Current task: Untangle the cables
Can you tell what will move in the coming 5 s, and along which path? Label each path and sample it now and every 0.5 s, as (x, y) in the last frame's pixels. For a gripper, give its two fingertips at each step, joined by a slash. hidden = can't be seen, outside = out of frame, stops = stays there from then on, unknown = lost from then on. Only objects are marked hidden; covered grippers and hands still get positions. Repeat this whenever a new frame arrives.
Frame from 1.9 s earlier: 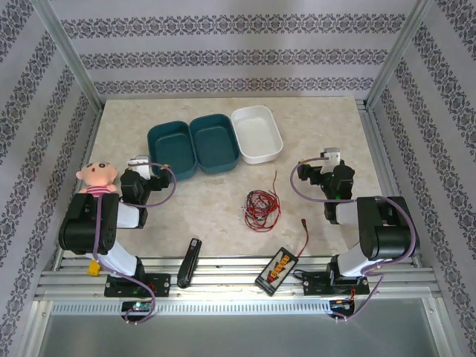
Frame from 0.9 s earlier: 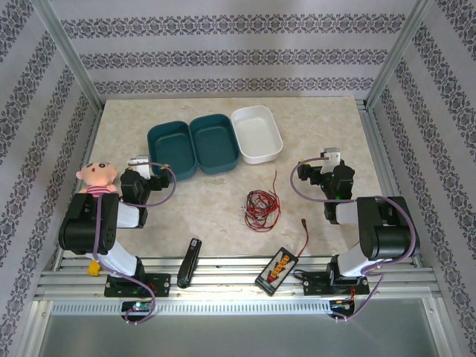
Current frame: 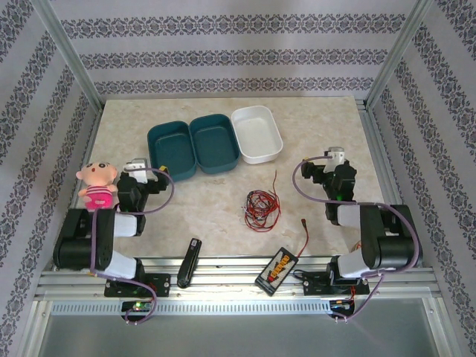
black cable: (259, 205) (259, 205) (259, 205) (259, 205) (259, 205) (259, 204) (259, 204) (259, 205) (255, 204) (249, 199) (251, 200)
robot's left gripper: (136, 168)/(161, 167) (137, 149)/(164, 148) (196, 178)/(219, 180) (221, 192)/(238, 196) (237, 196)/(250, 201) (244, 199)/(249, 201) (243, 197)/(251, 200) (250, 196)/(256, 198) (246, 199)/(246, 199) (233, 191)/(233, 191) (232, 194)/(239, 196)
robot's right gripper: (308, 158)/(333, 158) (326, 143)/(353, 151) (285, 170)/(305, 171) (265, 194)/(276, 192) (260, 196)/(270, 194) (260, 196)/(266, 195) (269, 189)/(269, 189) (285, 193)/(287, 193) (276, 190)/(282, 191) (270, 193)/(277, 194) (275, 200)/(280, 201)

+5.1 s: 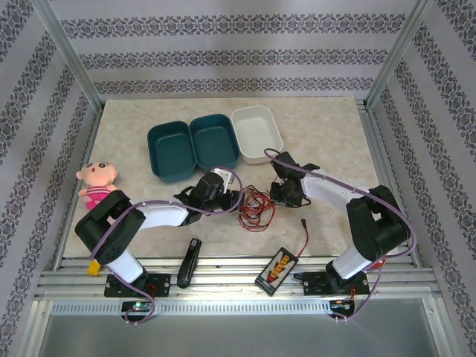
red cable: (264, 196) (263, 197) (264, 190) (267, 177) (265, 154) (267, 135) (272, 119) (271, 109) (271, 99) (268, 101) (263, 118)
red cable: (257, 208) (257, 208) (259, 205) (266, 202) (275, 199) (278, 200) stops
red cable: (256, 204) (255, 205) (258, 201) (265, 196) (271, 192) stops
red cable: (256, 213) (255, 213) (258, 209) (266, 205) (275, 202) (277, 203) stops
black cable: (256, 206) (255, 207) (257, 206) (262, 201) (269, 198) (272, 198) stops
white cable: (251, 208) (251, 208) (253, 207) (258, 206) (262, 206) stops
robot's left gripper: (232, 193)/(243, 196) (236, 194)/(249, 198) (228, 187)/(245, 191) (223, 182)/(242, 186) (224, 184)/(243, 188) (229, 186)/(245, 190) (230, 186)/(246, 190) (214, 175)/(238, 179) (189, 174)/(215, 174) (178, 178)/(205, 176) (183, 182)/(209, 181)
robot's right gripper: (275, 202)/(280, 203) (273, 205)/(273, 205) (272, 179)/(272, 179) (273, 151)/(273, 151) (262, 131)/(262, 131) (269, 103)/(269, 103) (283, 80)/(283, 80) (291, 55)/(291, 55) (284, 42)/(284, 42) (276, 54)/(276, 54) (271, 85)/(271, 85)

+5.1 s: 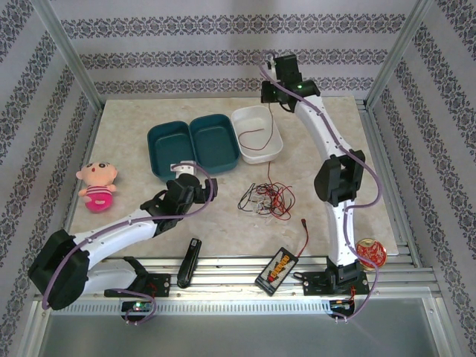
red cable: (262, 121) (257, 132) (259, 136) stops
red cable: (279, 201) (279, 201) (279, 201) (279, 201) (279, 201) (279, 201) (278, 201) (273, 201) (269, 201) stops
red cable: (274, 193) (274, 193) (274, 193) (274, 193) (274, 193) (274, 193) (273, 193) (267, 194) (262, 195) (258, 195) (255, 196)
red cable: (278, 204) (278, 204) (278, 204) (278, 204) (278, 204) (278, 204) (277, 204) (270, 206) (264, 207) (260, 208) (257, 209)
black cable: (254, 198) (254, 198) (254, 198) (254, 198) (254, 198) (254, 198) (254, 198) (251, 199) (245, 199) (240, 199) (235, 199)
black cable: (274, 199) (274, 199) (274, 199) (274, 199) (274, 199) (274, 199) (272, 199) (266, 201) (260, 202) (257, 203) (255, 204)
white cable: (263, 207) (263, 207) (263, 207) (263, 207) (263, 207) (263, 209) (263, 209) (260, 208) (257, 208) (255, 207) (253, 206)
robot's left gripper: (184, 181)/(211, 181) (187, 182)/(213, 182) (189, 182)/(215, 182) (195, 181)/(221, 182) (230, 169)/(253, 177) (262, 174)/(280, 194) (258, 178)/(274, 195) (246, 191)/(252, 195) (247, 191)/(250, 193) (241, 194)/(241, 195) (240, 197)/(241, 197)
robot's right gripper: (269, 91)/(269, 91) (262, 121)/(262, 121) (255, 123)/(265, 121) (270, 123)/(281, 123) (295, 168)/(306, 171) (301, 188)/(326, 199) (302, 197)/(325, 208) (288, 195)/(302, 199) (282, 197)/(291, 200) (279, 203)/(288, 206) (278, 199)/(284, 202)

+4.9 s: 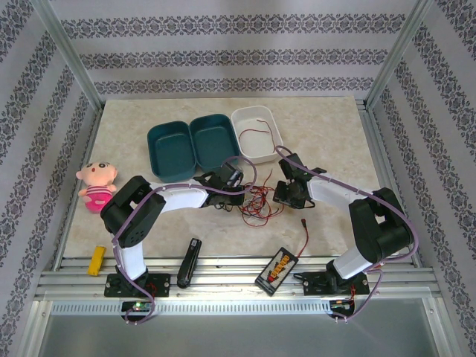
red cable: (266, 201) (266, 201) (266, 201) (266, 201) (266, 201) (267, 199) (270, 195) (278, 184) (293, 151) (309, 132) (304, 114)
robot's right gripper: (278, 200)/(284, 202) (278, 200)/(281, 201) (284, 187)/(287, 188) (280, 192)/(289, 192) (273, 195)/(281, 193) (272, 193)/(281, 191) (278, 189)/(278, 189) (296, 169)/(296, 169) (316, 135)/(316, 135) (334, 105)/(334, 105) (332, 78)/(332, 78)

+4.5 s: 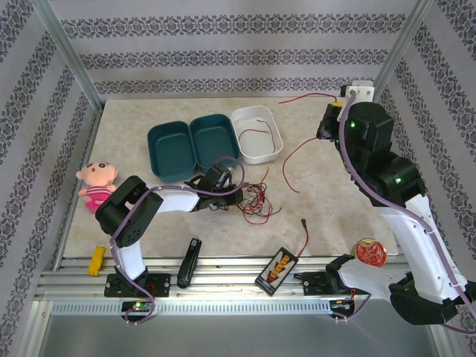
red cable: (309, 132) (304, 114) (298, 97) (284, 94) (263, 112) (263, 120) (262, 125) (261, 130) (260, 135) stops
robot's left gripper: (237, 197)/(240, 197) (234, 196)/(245, 194) (228, 194)/(249, 191) (220, 180)/(242, 179) (194, 182)/(218, 179) (191, 181)/(215, 177) (193, 185)/(216, 181) (194, 187)/(218, 183) (195, 189)/(219, 185) (197, 189)/(220, 185) (207, 191)/(227, 189)
robot's right gripper: (334, 106)/(334, 106) (332, 78)/(332, 78) (341, 47)/(341, 47) (300, 59)/(300, 59) (277, 86)/(277, 86) (277, 100)/(277, 100) (272, 117)/(272, 117) (272, 131)/(273, 131) (269, 136)/(276, 136) (272, 137)/(280, 138) (270, 170)/(277, 171)

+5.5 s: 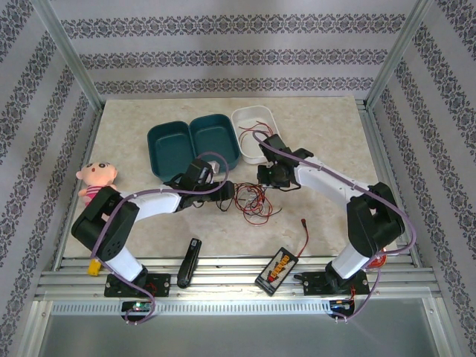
red cable: (251, 195) (251, 195) (251, 195) (250, 193) (249, 190) (247, 191) (248, 192) (248, 181) (246, 164) (258, 143) (271, 129)
red cable: (257, 208) (257, 208) (257, 208) (257, 208) (257, 207) (258, 207) (258, 207) (258, 204) (259, 200) stops
robot's left gripper: (217, 192)/(232, 190) (223, 194)/(235, 193) (225, 194)/(236, 193) (225, 194)/(236, 193) (227, 195)/(234, 193) (229, 195)/(234, 195) (229, 195)/(234, 194) (229, 195)/(234, 194) (229, 195)/(234, 194) (229, 195)/(234, 194) (226, 184)/(235, 182)
robot's right gripper: (263, 182)/(266, 183) (258, 190)/(261, 190) (256, 193)/(260, 193) (256, 188)/(256, 188) (254, 179)/(254, 179) (239, 185)/(244, 186) (243, 189)/(243, 189) (243, 173)/(243, 173) (248, 152)/(248, 152) (262, 132)/(262, 132) (274, 109)/(274, 109)

